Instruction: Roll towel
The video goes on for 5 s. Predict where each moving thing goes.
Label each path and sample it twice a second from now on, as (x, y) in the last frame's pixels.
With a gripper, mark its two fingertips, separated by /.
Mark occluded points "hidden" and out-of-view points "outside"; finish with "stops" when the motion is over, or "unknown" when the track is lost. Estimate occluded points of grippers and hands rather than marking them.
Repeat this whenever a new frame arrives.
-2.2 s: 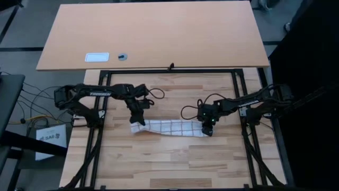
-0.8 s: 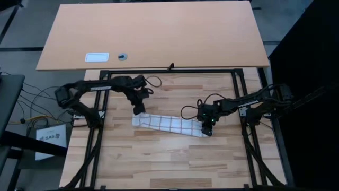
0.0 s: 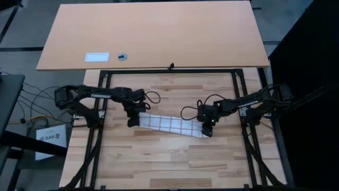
white checkered towel: (171, 125) (170, 124) (173, 122) (174, 124) (175, 126) (177, 128) (180, 129) (179, 127) (178, 126) (179, 124) (180, 122)
robot's left gripper: (140, 124)/(140, 125) (137, 123)/(137, 124) (143, 123)/(143, 125) (137, 129)/(137, 131) (145, 122)/(145, 124) (144, 125)/(144, 126) (143, 126)/(144, 127) (143, 129)/(143, 131) (137, 122)/(138, 124) (147, 114)/(147, 116) (149, 125)/(149, 127)
robot's right gripper: (202, 132)/(203, 129) (202, 129)/(203, 126) (195, 124)/(196, 120) (203, 125)/(204, 121) (199, 128)/(200, 124) (204, 132)/(204, 128) (203, 132)/(204, 128) (210, 129)/(211, 126) (207, 124)/(208, 120) (199, 123)/(200, 119) (210, 125)/(211, 121)

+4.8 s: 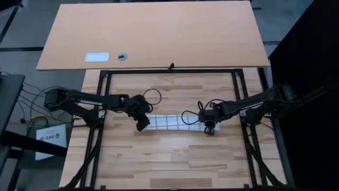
robot's left gripper: (150, 121)/(150, 123) (145, 127)/(146, 129) (146, 124)/(146, 126) (143, 117)/(144, 119) (145, 113)/(146, 115) (142, 115)/(142, 116) (144, 109)/(144, 109) (143, 104)/(143, 104) (142, 107)/(142, 107) (138, 110)/(138, 110) (137, 113)/(137, 113)
robot's right gripper: (206, 123)/(207, 120) (217, 127)/(218, 124) (214, 126)/(215, 123) (216, 122)/(218, 118) (212, 122)/(213, 119) (189, 117)/(190, 116) (204, 94)/(204, 94) (214, 101)/(214, 101) (213, 102)/(213, 102) (218, 105)/(218, 105) (215, 111)/(215, 111)

